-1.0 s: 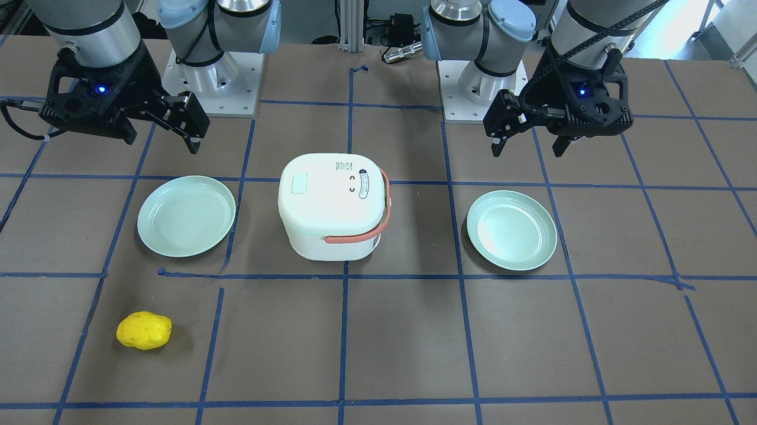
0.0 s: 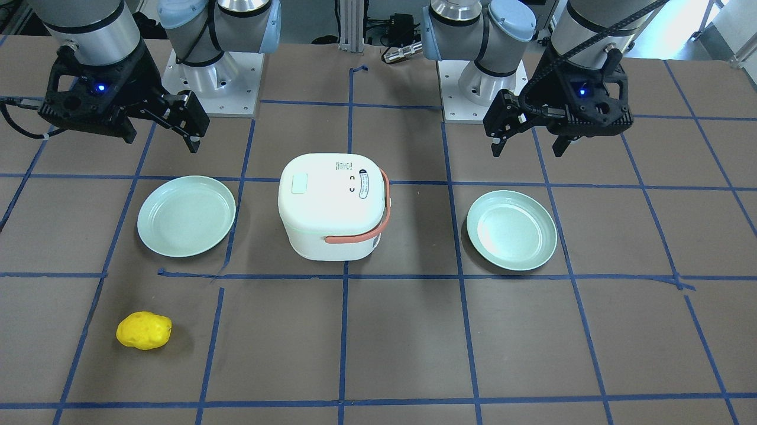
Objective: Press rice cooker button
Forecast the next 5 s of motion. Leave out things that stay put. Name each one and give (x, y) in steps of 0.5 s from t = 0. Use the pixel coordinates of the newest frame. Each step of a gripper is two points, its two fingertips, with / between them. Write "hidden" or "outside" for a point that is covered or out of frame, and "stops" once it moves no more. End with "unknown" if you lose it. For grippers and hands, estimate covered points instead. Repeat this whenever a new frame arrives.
robot's right gripper: (192, 147)/(133, 138) (190, 144)/(130, 134) (197, 148)/(138, 139) (231, 160)/(193, 153) (254, 162)/(254, 161) (279, 172)/(279, 172) (293, 177)/(293, 177) (296, 177)/(296, 177) stops

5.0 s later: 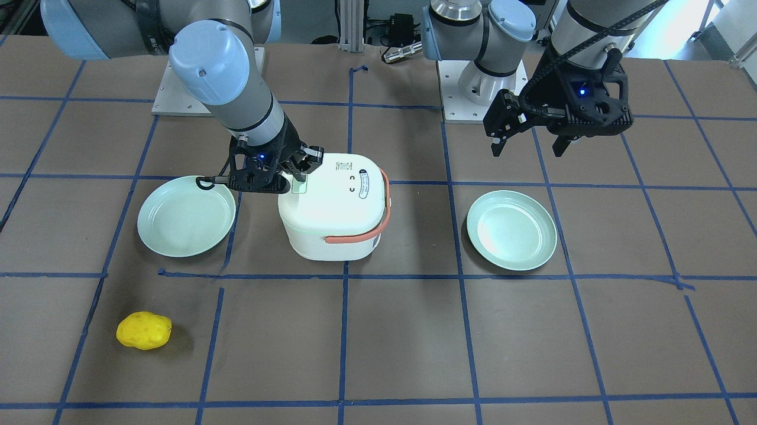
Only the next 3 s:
robot's right gripper: (301, 176)/(301, 176) (301, 176)/(301, 176) (303, 177)/(296, 176) (293, 172)/(255, 164) (239, 161)/(181, 155) (188, 151)/(127, 145) (182, 148)/(121, 141)

